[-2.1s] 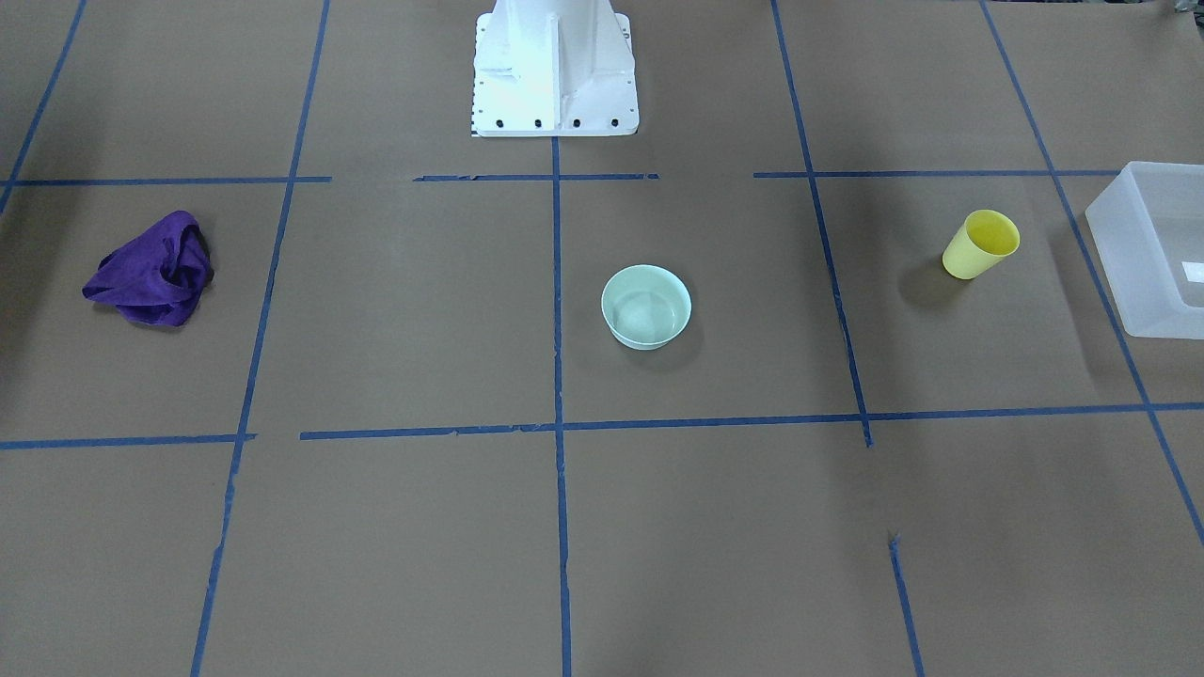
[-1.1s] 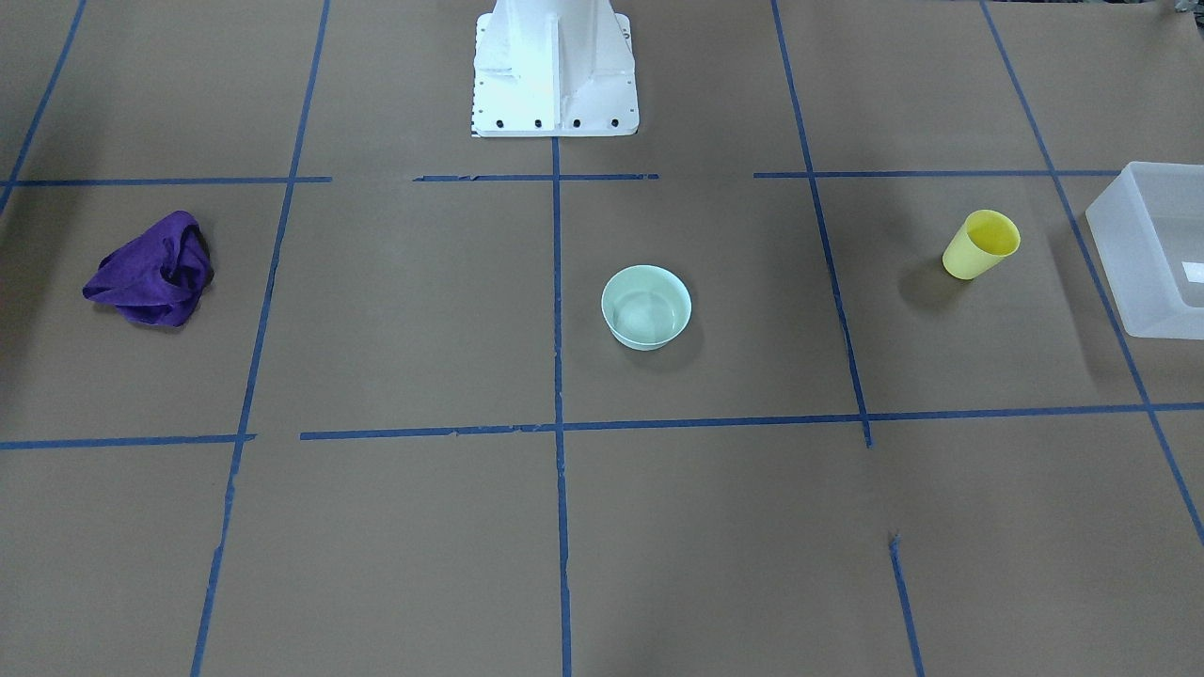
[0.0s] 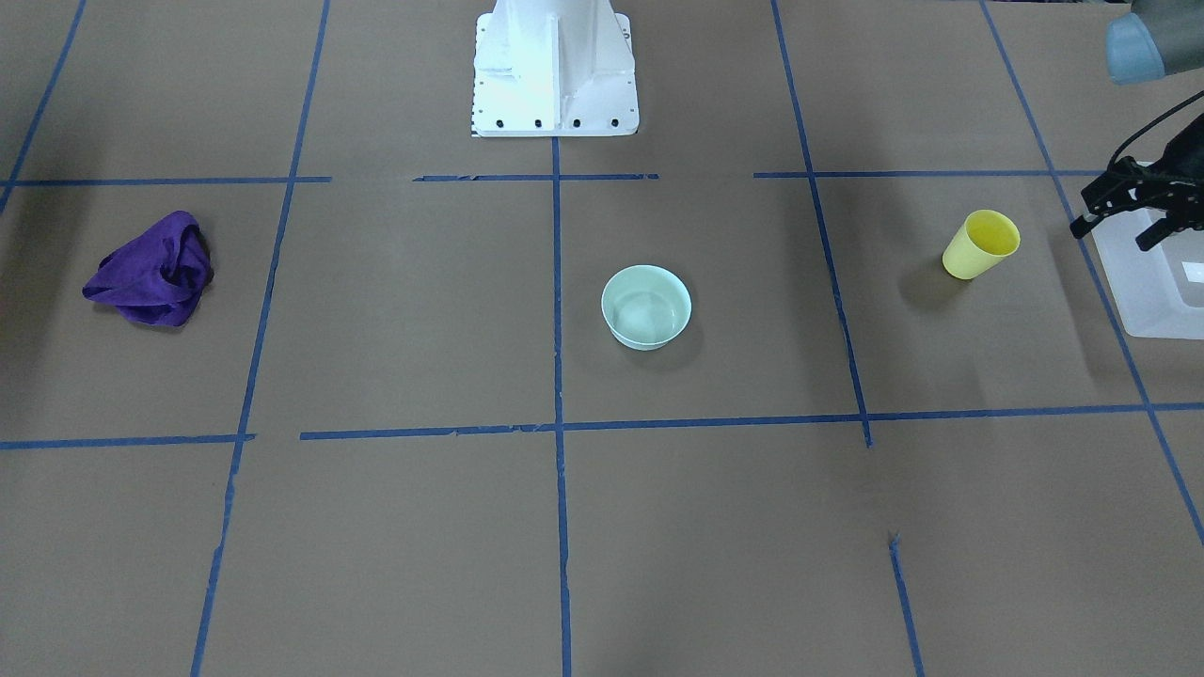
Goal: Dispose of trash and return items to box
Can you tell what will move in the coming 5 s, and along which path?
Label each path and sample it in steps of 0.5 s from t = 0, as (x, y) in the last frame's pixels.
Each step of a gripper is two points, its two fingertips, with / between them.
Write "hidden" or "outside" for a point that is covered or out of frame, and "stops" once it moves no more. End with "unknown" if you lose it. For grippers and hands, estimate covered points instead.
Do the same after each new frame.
yellow cup: (980, 244) (980, 244) (980, 244) (980, 244) (979, 244) (970, 237) (964, 216) (961, 181) (961, 172) hidden hidden
robot's left gripper: (1135, 245)/(1074, 234) (1057, 239)/(1002, 233) (1040, 243)/(985, 241) (1040, 248)/(985, 248) (1027, 248)/(975, 247) (1004, 243)/(992, 242) (975, 210)/(974, 209) (984, 187)/(983, 187) (985, 175)/(983, 175) (1038, 186)/(1037, 186) outside
robot's right gripper: outside outside outside outside outside outside outside outside outside (45, 280)/outside (121, 282)/(46, 286)

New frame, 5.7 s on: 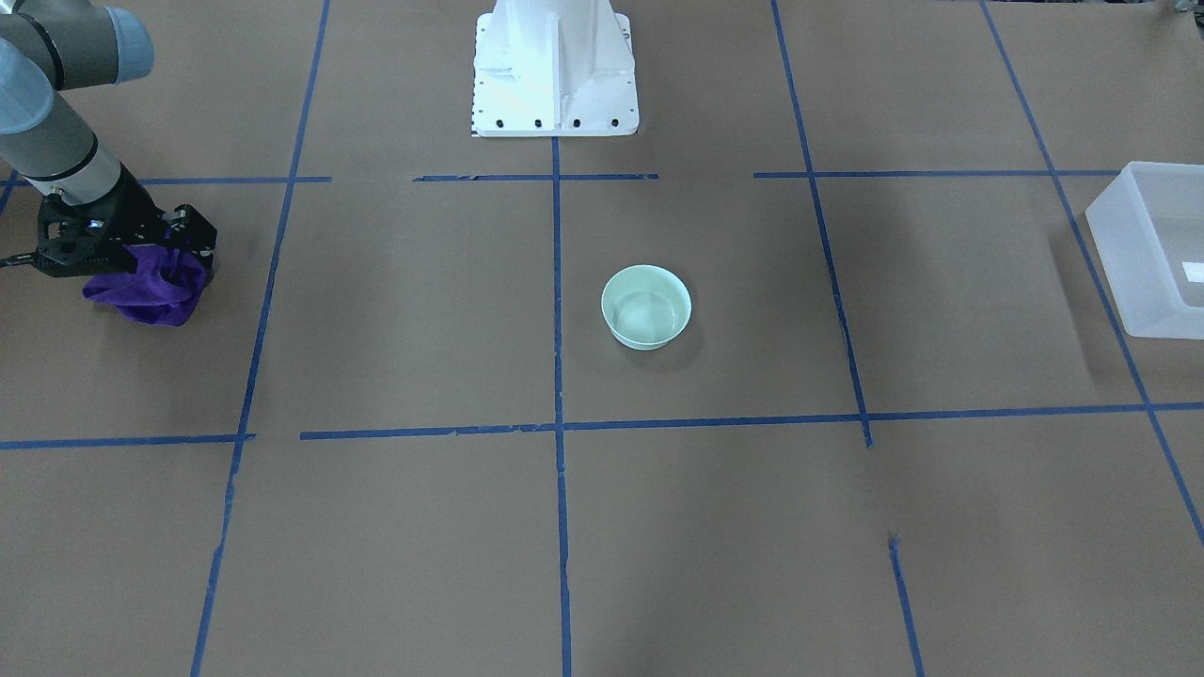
purple cloth: (152, 271) (152, 271) (152, 271) (137, 263) (119, 253) (93, 246) (53, 243) (13, 241) hidden hidden hidden
robot's left gripper: outside outside outside outside outside outside outside outside outside/(1201, 250) outside/(1187, 238) outside/(1188, 202)
robot's right gripper: (201, 270)/(129, 276) (207, 265)/(137, 270) (211, 261)/(146, 265) (183, 267)/(164, 268) (121, 265)/(117, 265) (36, 217)/(31, 217) outside outside outside outside outside

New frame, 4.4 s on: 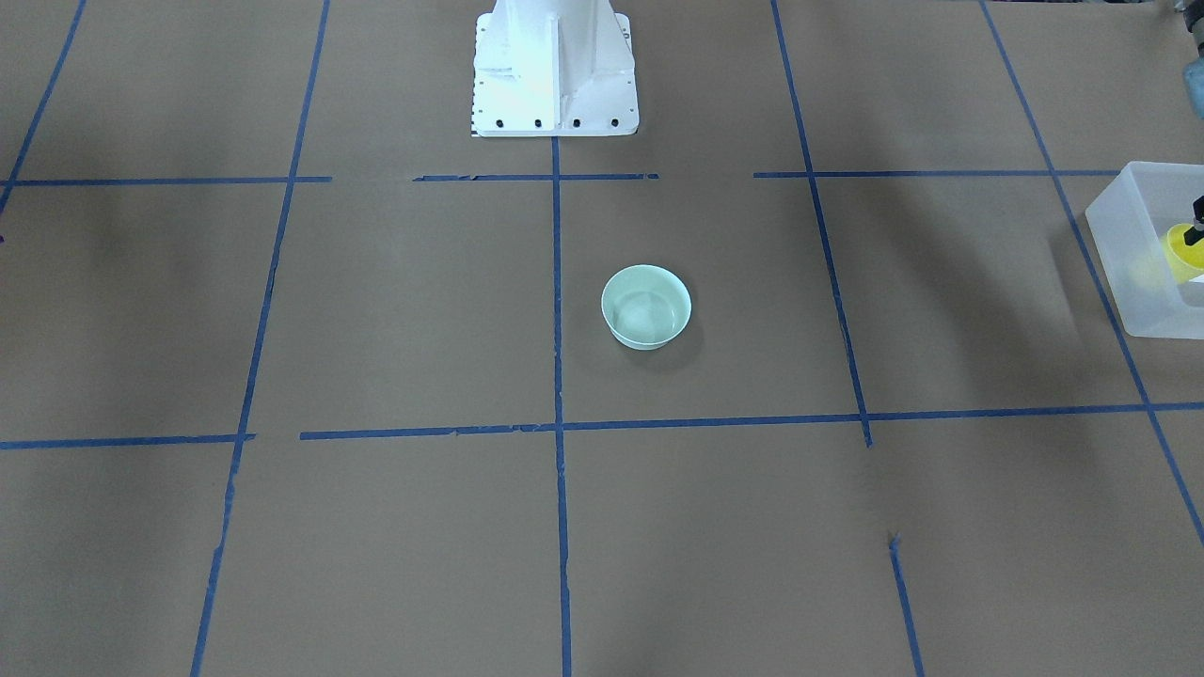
mint green bowl: (645, 307) (645, 307) (645, 307) (645, 307) (645, 307) (645, 307) (645, 307) (644, 302) (641, 295) (637, 278) (667, 260)
robot's left gripper: outside/(1188, 243) outside/(1188, 207) outside/(1139, 208) (1002, 262)/(932, 249) (884, 254)/(822, 245) (800, 248)/(742, 242) (725, 264)/(670, 263) (712, 284)/(664, 285) (695, 291)/(666, 292) (669, 291)/(668, 291) (696, 253)/(695, 253)

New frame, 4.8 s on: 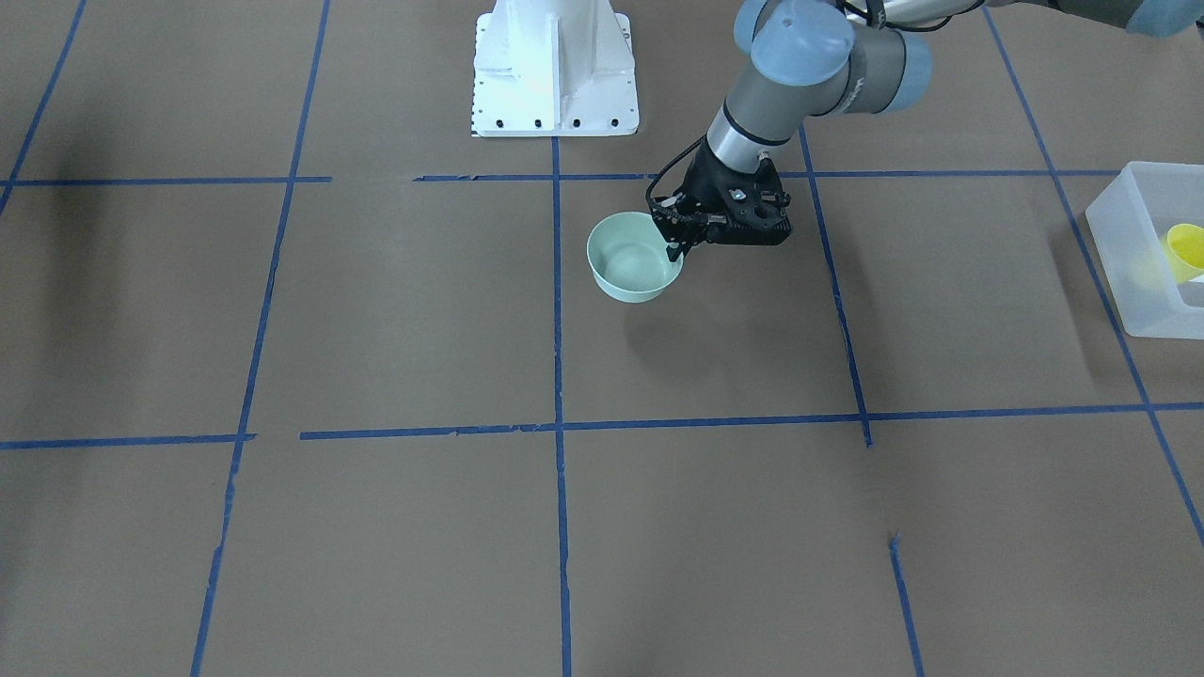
mint green bowl: (634, 258) (733, 264) (861, 274) (1001, 284) hidden hidden hidden hidden hidden hidden hidden
robot's left gripper: (676, 260)/(674, 260) (763, 261)/(760, 261) (904, 275)/(901, 275) (1112, 293)/(1109, 293) outside outside outside outside outside outside outside

